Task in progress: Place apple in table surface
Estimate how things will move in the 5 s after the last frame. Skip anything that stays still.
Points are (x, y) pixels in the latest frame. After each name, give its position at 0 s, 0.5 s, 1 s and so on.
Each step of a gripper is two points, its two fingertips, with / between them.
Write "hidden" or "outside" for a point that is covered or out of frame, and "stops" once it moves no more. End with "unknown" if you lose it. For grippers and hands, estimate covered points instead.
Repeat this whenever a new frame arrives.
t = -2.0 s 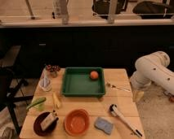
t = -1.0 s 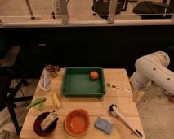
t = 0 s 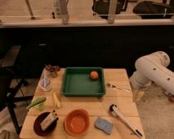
robot's right gripper: (135, 101)/(130, 81) (131, 100)/(124, 80) (120, 97)/(108, 78) (110, 94)/(94, 79) (110, 95)/(95, 79) (108, 90)/(95, 74) (105, 85)/(92, 71) (100, 81)/(87, 70) (95, 80)/(82, 70) (95, 82)/(81, 72) (95, 82)/(81, 72)

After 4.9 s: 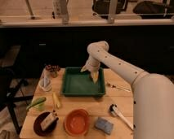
robot's right gripper: (95, 82)/(82, 72) (94, 82)/(82, 73) (94, 82)/(82, 73) (97, 82)/(84, 73) (98, 82)/(85, 74) (99, 82)/(85, 75) (99, 80)/(85, 74) (99, 79)/(85, 73) (99, 79)/(85, 73) (96, 78)/(88, 74) (93, 77)/(89, 76)

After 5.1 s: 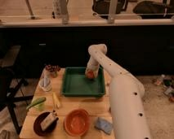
red apple: (91, 75) (86, 74) (83, 76) (81, 79) (80, 82) (77, 84) (71, 86) (65, 91) (68, 96) (70, 99) (72, 101)
robot's right gripper: (92, 77)/(88, 75) (87, 76)/(83, 75) (84, 77)/(80, 76) (82, 81)/(78, 79) (80, 85)/(75, 83) (80, 85)/(75, 83) (74, 86)/(69, 85) (66, 92)/(61, 91) (69, 97)/(64, 96) (72, 100)/(67, 99) (74, 103)/(69, 102)

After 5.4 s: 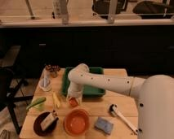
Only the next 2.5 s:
red apple: (74, 102) (73, 103) (73, 103) (72, 103) (71, 103) (63, 111)
robot's right gripper: (74, 104)/(70, 102) (73, 104)/(69, 103) (74, 105)/(68, 103) (79, 106)/(63, 102) stops

